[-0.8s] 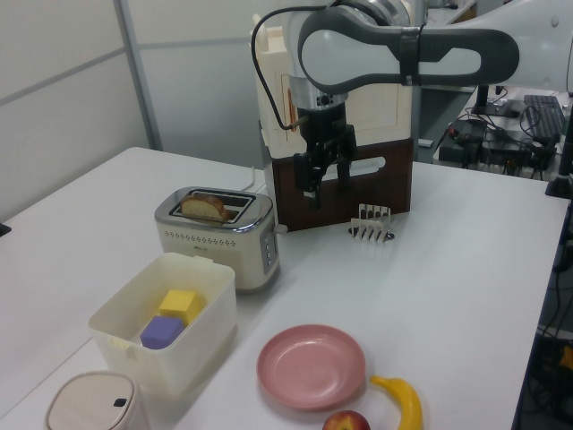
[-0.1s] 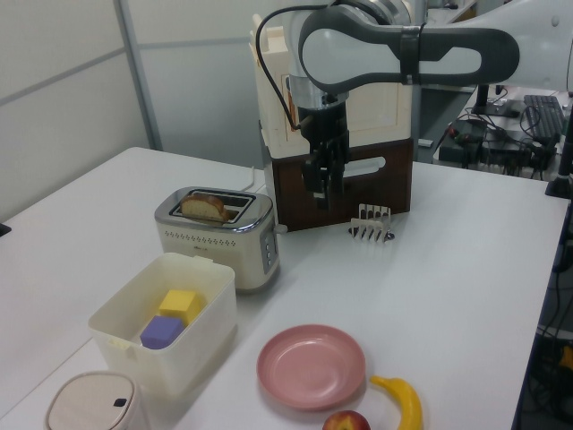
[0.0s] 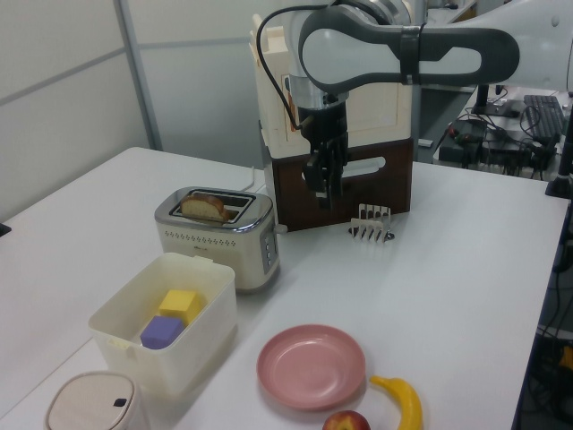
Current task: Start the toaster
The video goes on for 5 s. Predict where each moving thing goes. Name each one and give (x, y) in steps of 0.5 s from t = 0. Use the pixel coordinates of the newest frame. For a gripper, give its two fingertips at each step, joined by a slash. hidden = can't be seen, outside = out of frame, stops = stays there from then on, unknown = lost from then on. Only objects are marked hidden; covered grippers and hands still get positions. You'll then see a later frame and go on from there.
toaster lever: (281, 228) (281, 228) (281, 228) (281, 228) (281, 233) (281, 244) (282, 248) (282, 235) (281, 227) stops
slice of bread: (204, 211) (204, 211) (204, 211) (204, 211) (205, 215) (208, 222) (210, 225) (205, 216) (202, 210) stops
gripper: (335, 194)/(325, 207) (326, 196)/(325, 196) (308, 196)/(307, 196) (290, 213)/(289, 213) (281, 229)/(281, 229) (285, 245)/(285, 245) (285, 246)/(285, 246) (295, 231)/(295, 231) (303, 215)/(303, 216) (310, 212)/(310, 212) (311, 193)/(311, 193)

